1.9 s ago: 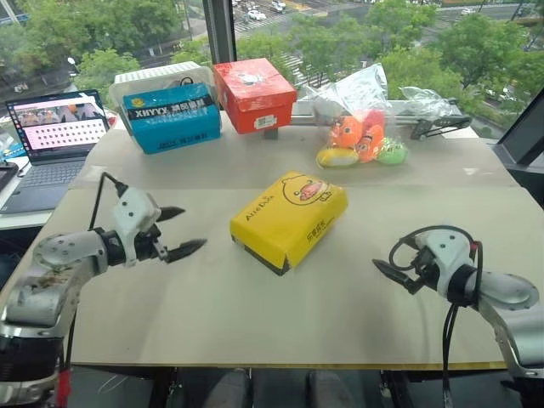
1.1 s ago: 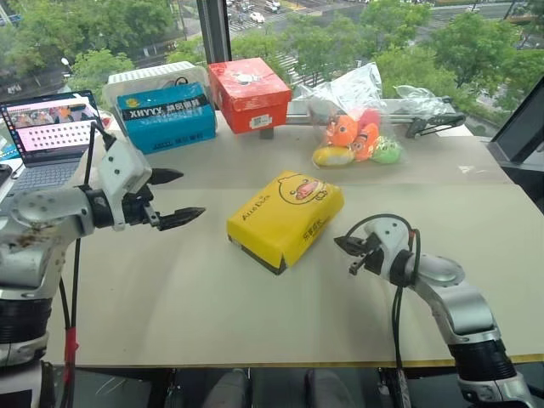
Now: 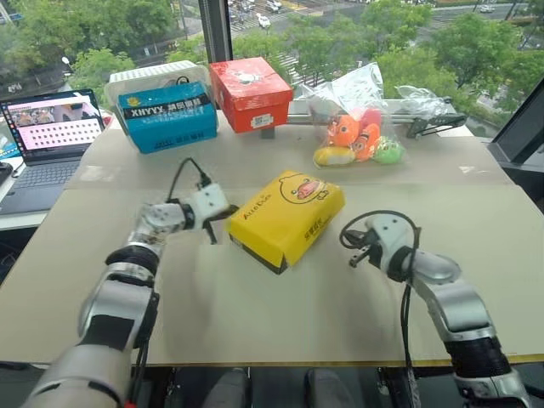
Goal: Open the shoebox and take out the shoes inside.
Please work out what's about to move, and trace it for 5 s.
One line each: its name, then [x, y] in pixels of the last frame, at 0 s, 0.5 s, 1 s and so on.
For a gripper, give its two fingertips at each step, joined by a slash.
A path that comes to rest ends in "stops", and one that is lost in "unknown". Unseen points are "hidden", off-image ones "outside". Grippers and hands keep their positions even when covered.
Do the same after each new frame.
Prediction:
yellow shoebox: [286, 221] [289, 236] [293, 254] [287, 257] [274, 254] [257, 245] [218, 250] [215, 256] stops
left gripper: [237, 207]/[240, 209] [244, 246]/[247, 249] [249, 284]/[252, 286] [238, 256]/[242, 273] [217, 202]/[222, 242] [164, 183]/[179, 229] [149, 170]/[171, 226] [182, 206]/[197, 252] [208, 223]/[218, 262] [213, 218]/[224, 258] [208, 216]/[220, 255]
right gripper: [343, 235]/[347, 232] [331, 242]/[334, 239] [327, 253]/[330, 250] [320, 254]/[322, 251] [306, 246]/[307, 242] [241, 211]/[241, 207] [193, 214]/[194, 210] [236, 238]/[245, 227] [269, 258]/[286, 238] [271, 267]/[291, 245] [267, 267]/[285, 248]

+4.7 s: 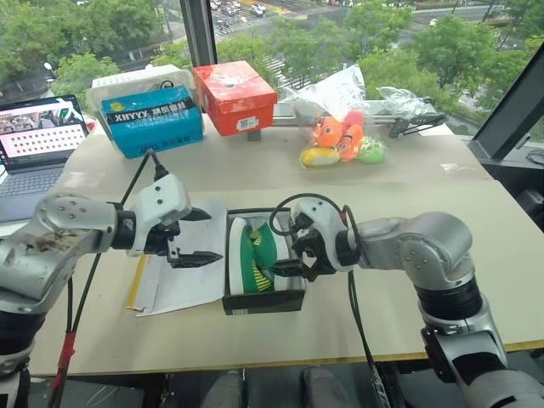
yellow shoebox: [218, 258] [218, 258] [209, 258] [197, 255] [209, 251] stops
green shoe with white sole: [272, 251] [269, 249] [260, 236] [247, 220] [249, 220] [279, 203] [342, 178] [370, 210] [376, 208] stops
green shoe with white sole: [246, 260] [246, 260] [235, 253] [223, 244] [234, 247] stops
left gripper: [212, 217]/[224, 257] [206, 215]/[218, 254] [207, 209]/[218, 249] [208, 202]/[218, 243] [209, 198]/[221, 239] [214, 194]/[224, 235] [225, 187]/[235, 229] [230, 185]/[241, 226] [222, 187]/[233, 228] [204, 189]/[218, 230] [185, 192]/[203, 231]
right gripper: [269, 269]/[290, 247] [266, 265]/[281, 248] [265, 243]/[273, 235] [260, 221]/[264, 217] [264, 220]/[265, 217] [294, 205]/[296, 202] [356, 187]/[358, 184] [388, 221]/[396, 218] [412, 212]/[440, 209] [340, 230]/[366, 224] [268, 249]/[292, 238]

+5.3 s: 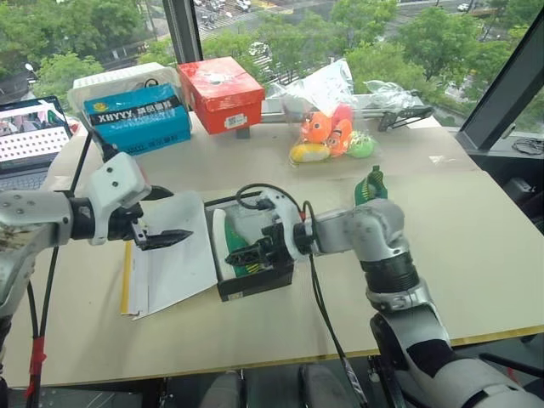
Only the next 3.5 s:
yellow shoebox: [211, 251] [213, 245] [215, 237] [213, 232] [215, 238] [216, 242] stops
green shoe with white sole: [233, 248] [234, 239] [236, 227] [247, 212] [311, 186] [355, 188] [348, 200] [344, 189]
left gripper: [174, 194]/[194, 232] [177, 198]/[195, 237] [176, 201]/[194, 240] [179, 201]/[196, 239] [193, 197]/[208, 235] [206, 195]/[218, 232] [205, 203]/[219, 241] [201, 203]/[216, 240]
right gripper: [224, 260]/[247, 247] [224, 250]/[242, 239] [227, 233]/[236, 226] [240, 214]/[243, 210] [303, 188]/[306, 184] [344, 189]/[348, 185] [338, 209]/[343, 205] [332, 186]/[349, 173]

